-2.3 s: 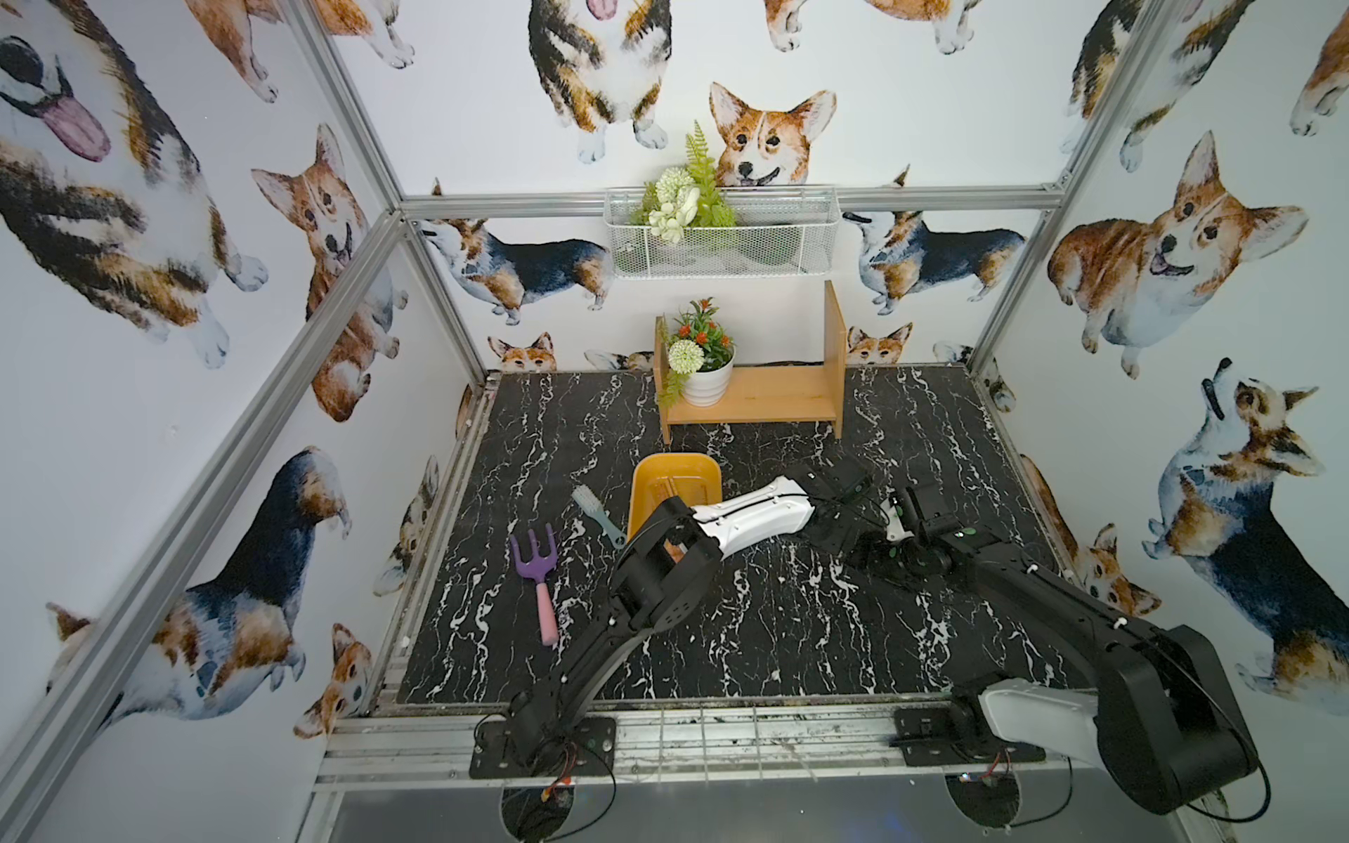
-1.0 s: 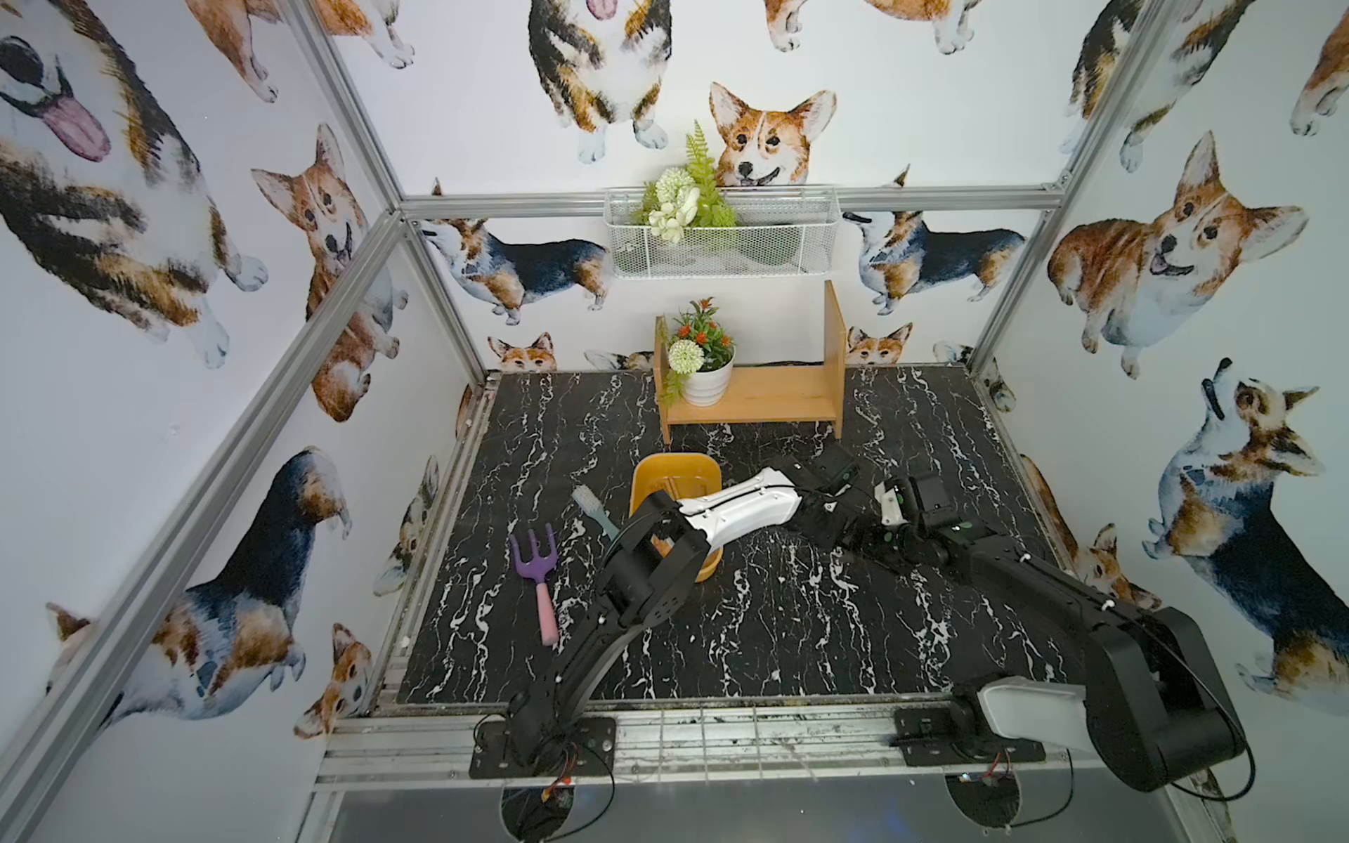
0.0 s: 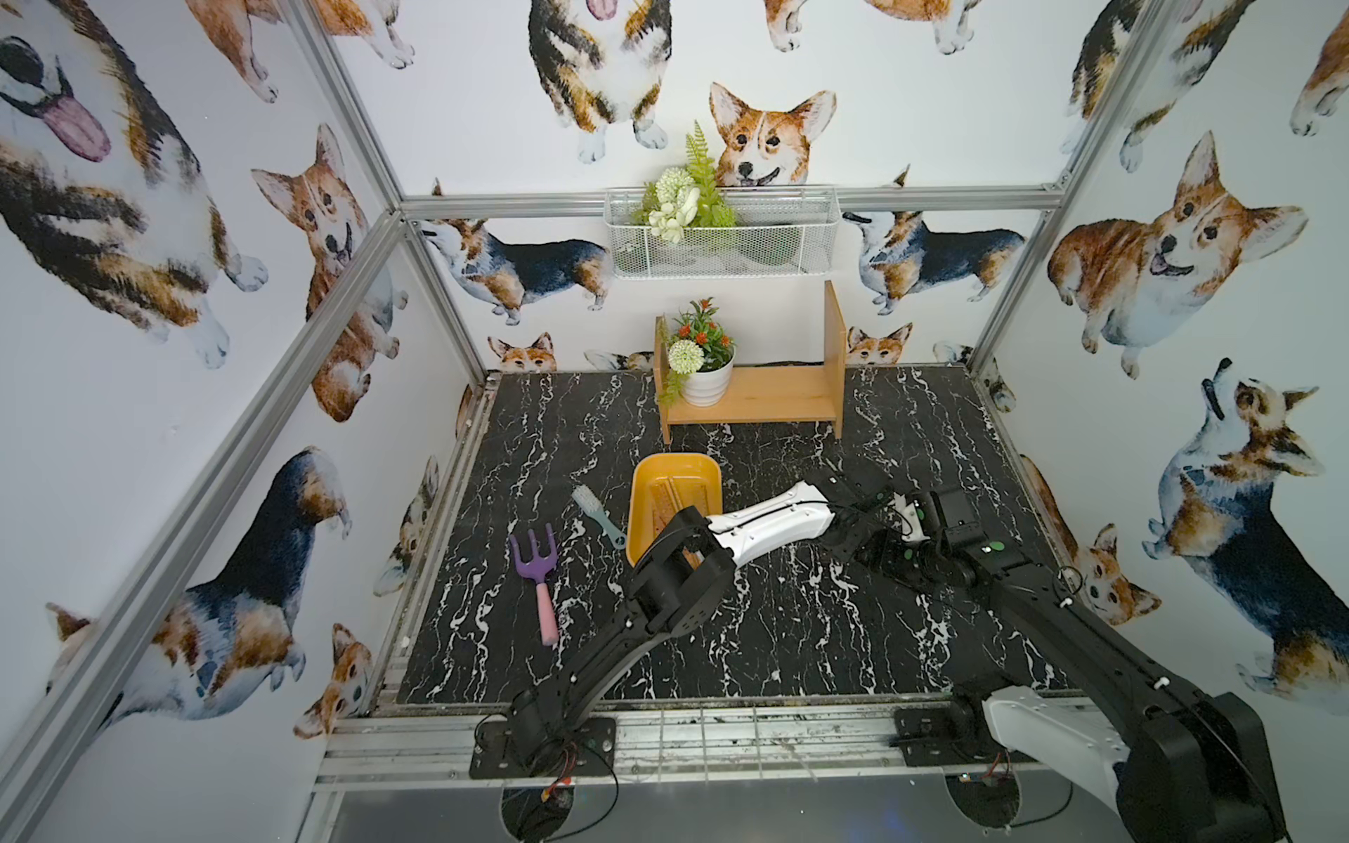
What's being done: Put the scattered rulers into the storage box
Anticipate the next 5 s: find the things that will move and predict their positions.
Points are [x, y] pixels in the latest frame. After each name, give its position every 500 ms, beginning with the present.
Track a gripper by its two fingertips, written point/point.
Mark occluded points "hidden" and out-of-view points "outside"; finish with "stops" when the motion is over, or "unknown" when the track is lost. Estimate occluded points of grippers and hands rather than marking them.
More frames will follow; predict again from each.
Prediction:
transparent ruler: [851, 561] [851, 561] [851, 561] [851, 561] [848, 559] [839, 545] [828, 529] [756, 526] [683, 523] stops
left gripper: [839, 563]/[851, 561] [839, 565]/[849, 563] [837, 563]/[846, 563] [837, 561]/[844, 561] [833, 559]/[840, 559] [834, 543]/[840, 541] [835, 523]/[841, 518] [751, 510]/[756, 503] [666, 497]/[670, 487] [631, 513]/[632, 482] [617, 502]/[613, 465]
right gripper: [860, 561]/[868, 542] [862, 568]/[868, 549] [860, 572]/[867, 553] [862, 565]/[868, 548] [862, 558]/[868, 541] [859, 540]/[865, 526] [856, 521]/[860, 508] [793, 511]/[796, 497] [729, 502]/[732, 487] [694, 498]/[698, 483] [724, 481]/[724, 462]

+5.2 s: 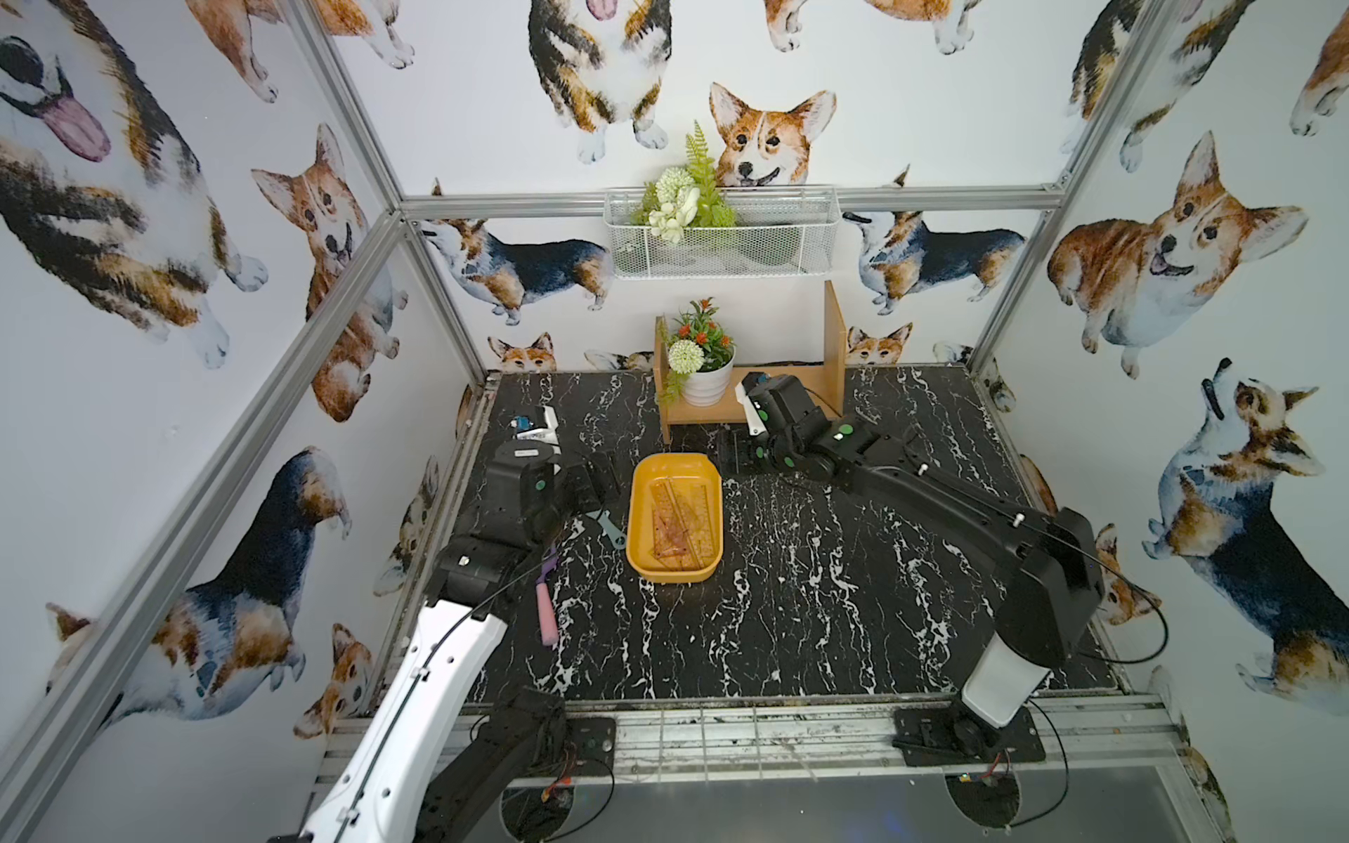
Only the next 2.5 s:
left gripper: [613, 495]/[607, 457] [605, 487]/[597, 451] [508, 523]/[584, 516] [525, 514]/[603, 512] stops
right gripper: [742, 472]/[740, 451] [830, 493]/[828, 459] [894, 508]/[965, 512] [896, 523]/[978, 531] stops

